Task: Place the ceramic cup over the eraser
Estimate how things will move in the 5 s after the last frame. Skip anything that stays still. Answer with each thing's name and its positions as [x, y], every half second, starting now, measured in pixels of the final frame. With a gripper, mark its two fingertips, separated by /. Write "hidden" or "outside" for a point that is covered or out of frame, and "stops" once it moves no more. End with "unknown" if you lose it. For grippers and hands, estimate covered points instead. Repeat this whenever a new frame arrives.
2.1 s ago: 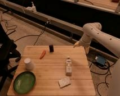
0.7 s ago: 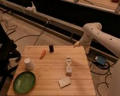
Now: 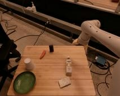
white ceramic cup: [29, 64] [29, 64] [29, 64] [29, 64] [29, 64] [29, 64] [29, 64] [29, 64] [29, 64] [30, 62] [31, 61]
robot's right gripper: [74, 46]/[87, 50] [62, 46]/[75, 48] [41, 52]/[55, 50] [31, 57]/[45, 53] [31, 57]/[45, 53] [25, 55]/[39, 53] [20, 60]/[34, 57] [20, 62]/[33, 59] [23, 64]/[33, 61] [28, 63]/[31, 63] [31, 57]/[32, 57]

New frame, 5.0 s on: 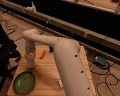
white ceramic cup: [31, 61] [34, 52] [37, 47] [42, 43] [49, 39] [51, 39] [51, 41] [50, 42] [49, 44] [50, 45] [51, 46]
robot's right gripper: [31, 57]/[32, 57] [37, 46]/[37, 46] [38, 43]/[39, 43] [44, 40]/[44, 40] [52, 36]/[53, 36] [53, 36]/[54, 36] [53, 38]/[54, 38] [52, 39]/[53, 39] [52, 41]/[53, 41] [49, 42]/[55, 43] [49, 41]/[59, 43]

